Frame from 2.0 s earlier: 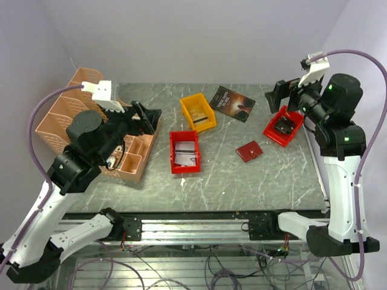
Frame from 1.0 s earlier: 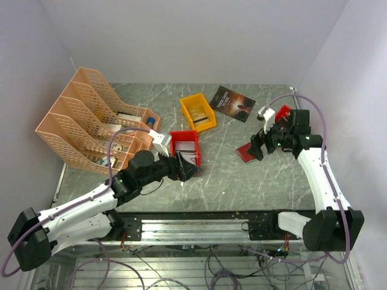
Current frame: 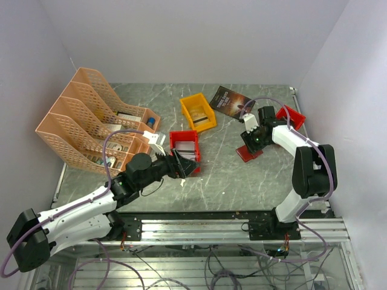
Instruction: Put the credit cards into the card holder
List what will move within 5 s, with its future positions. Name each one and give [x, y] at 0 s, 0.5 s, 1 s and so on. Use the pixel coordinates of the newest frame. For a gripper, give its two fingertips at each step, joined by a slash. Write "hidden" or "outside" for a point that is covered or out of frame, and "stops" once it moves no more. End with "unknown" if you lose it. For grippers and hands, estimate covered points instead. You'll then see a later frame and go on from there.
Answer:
red card holder: [249, 151] [249, 151] [249, 152] [238, 159] [233, 169] [231, 175] [232, 176] [233, 177] [234, 177] [235, 177] [237, 176]
robot's left gripper: [187, 161]/[199, 163] [187, 163]/[198, 164] [192, 165]/[202, 167] [207, 175]/[213, 179] [203, 178]/[208, 183] [209, 183]/[213, 192] [219, 180]/[224, 191] [223, 177]/[228, 190] [224, 175]/[229, 187] [225, 174]/[229, 184] [230, 177]/[230, 177]
robot's right gripper: [249, 152]/[255, 148] [250, 153]/[254, 150] [249, 153]/[251, 152] [231, 161]/[232, 159] [227, 172]/[227, 170] [233, 186]/[233, 184] [235, 188]/[234, 187] [237, 187]/[237, 186] stops

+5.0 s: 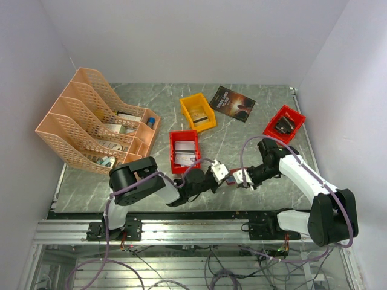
red card holder: [237, 176] [236, 177] [230, 178] [225, 182] [229, 178] [233, 174] [233, 168] [232, 161] [227, 151] stops
robot's left gripper: [230, 177]/[230, 177] [228, 171]/[228, 171] [220, 175]/[220, 175] [213, 178]/[213, 178] [218, 170]/[218, 170] [226, 170]/[226, 170] [225, 170]/[225, 170] [201, 161]/[207, 168] [197, 161]/[206, 174] [210, 160]/[220, 175] [212, 161]/[218, 170]
robot's right gripper: [238, 186]/[237, 185] [241, 184]/[241, 182] [242, 186]/[240, 180] [238, 176]/[238, 159] [235, 174]/[232, 151] [231, 175]/[228, 160] [231, 172]/[231, 171] [236, 159]/[236, 157] [234, 141]/[234, 140] stops

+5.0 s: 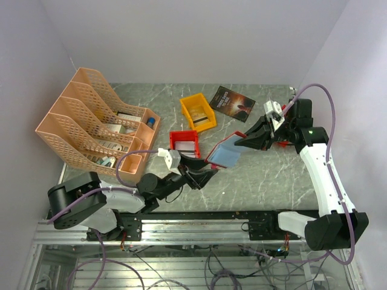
red card holder: [227, 150] [227, 151] [227, 152] [229, 151] [234, 147] [234, 156] [229, 156] [230, 157] [229, 165] [230, 170] [232, 170]
robot's left gripper: [211, 161]/[217, 170] [207, 158]/[210, 163] [213, 163]/[214, 166] [214, 160]/[214, 160] [223, 153]/[223, 153] [223, 160]/[223, 160] [220, 160]/[220, 160] [221, 162]/[221, 162] [217, 170]/[217, 170] stops
robot's right gripper: [235, 142]/[235, 140] [235, 142]/[234, 141] [235, 143]/[234, 141] [234, 143]/[234, 140] [242, 142]/[252, 127] [240, 152]/[247, 138] [237, 153]/[245, 140] [233, 159]/[240, 146] [238, 155]/[241, 152] [233, 161]/[234, 160] [230, 171]/[230, 170]

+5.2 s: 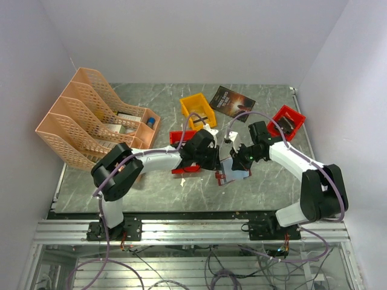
red card holder: [233, 170] [224, 166] [220, 168] [221, 169] [220, 172] stops
robot's left gripper: [219, 168]/[220, 169] [208, 155]/[214, 157] [210, 162]/[212, 163] [202, 176]/[205, 177] [193, 172]/[198, 173] [193, 171]/[200, 173] [210, 171]/[213, 171] [212, 174]/[215, 174] [210, 174]/[215, 174] [206, 175]/[212, 175] [203, 176]/[209, 176]
robot's right gripper: [232, 169]/[233, 168] [233, 170]/[234, 170] [229, 169]/[229, 168] [224, 172]/[225, 171] [221, 178]/[221, 177] [221, 177]/[221, 176] [218, 173]/[218, 172] stops

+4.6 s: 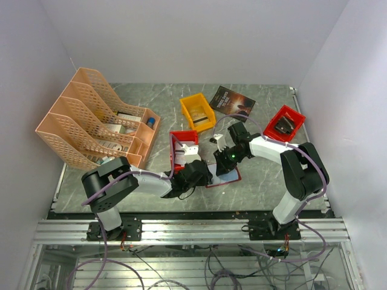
robot's left gripper: [206, 175]/[212, 175] [203, 176]/[208, 176] [205, 177]/[210, 177] [205, 175]/[209, 175] [216, 170]/[220, 171] [217, 170]/[220, 171] [213, 175]/[214, 175] [213, 175]/[214, 175] [213, 175]/[214, 175] [213, 175]/[215, 175] [215, 171]/[217, 171]
robot's right gripper: [217, 174]/[219, 172] [219, 172]/[220, 171] [221, 171]/[221, 171] [220, 171]/[220, 170] [231, 166]/[232, 165] [228, 167]/[231, 164] [227, 168]/[230, 166] [227, 168]/[228, 168] [231, 166]/[232, 166] [235, 162]/[237, 160] [217, 173]/[217, 173]

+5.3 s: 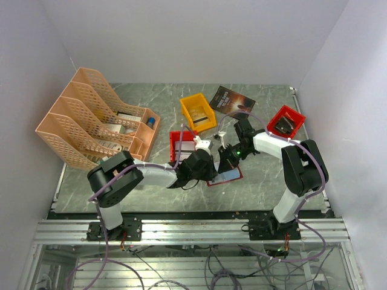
robot's left gripper: [215, 173]/[217, 174] [214, 174]/[215, 175] [213, 166]/[216, 167] [185, 147]/[195, 149] [182, 152]/[194, 138] [180, 158]/[186, 144] [179, 158]/[184, 145] [170, 155]/[176, 142] [176, 150]/[181, 139] stops
robot's right gripper: [218, 172]/[219, 172] [222, 172]/[222, 171] [222, 169]/[223, 168] [223, 155]/[225, 151] stops

